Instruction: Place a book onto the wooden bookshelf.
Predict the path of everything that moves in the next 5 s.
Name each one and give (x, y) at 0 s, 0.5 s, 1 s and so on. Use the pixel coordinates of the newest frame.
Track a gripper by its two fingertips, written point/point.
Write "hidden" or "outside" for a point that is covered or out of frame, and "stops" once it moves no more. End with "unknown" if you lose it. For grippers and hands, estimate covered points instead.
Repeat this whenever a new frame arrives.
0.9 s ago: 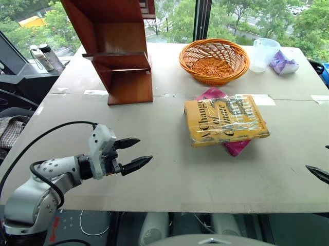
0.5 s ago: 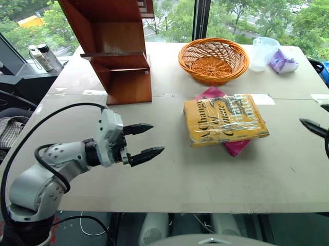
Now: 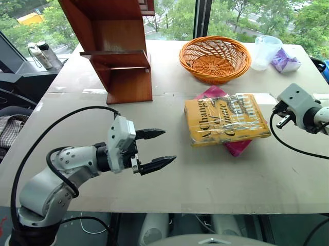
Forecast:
yellow book: (226, 120) (223, 120) (221, 120) (219, 120) (197, 126) (190, 128) (190, 129) (192, 129) (177, 108) (159, 35) (138, 19)
pink book: (225, 119) (225, 119) (225, 119) (225, 119) (211, 126) (204, 130) (205, 130) stops
left gripper: (166, 132)/(176, 157) (165, 135)/(177, 159) (166, 136)/(178, 159) (167, 136)/(179, 160) (151, 141)/(166, 160) (137, 145)/(151, 154) (152, 139)/(160, 144) (178, 129)/(177, 137) (170, 108)/(168, 116) (151, 32)/(149, 42) (138, 14)/(136, 27)
right gripper: (272, 109)/(268, 122) (259, 125)/(257, 130) (253, 116)/(252, 120) (247, 107)/(248, 111) (234, 124)/(234, 127) (248, 138)/(247, 147) (263, 133)/(257, 156) (266, 129)/(257, 160) (262, 112)/(252, 145) (265, 90)/(254, 121) (267, 77)/(254, 107)

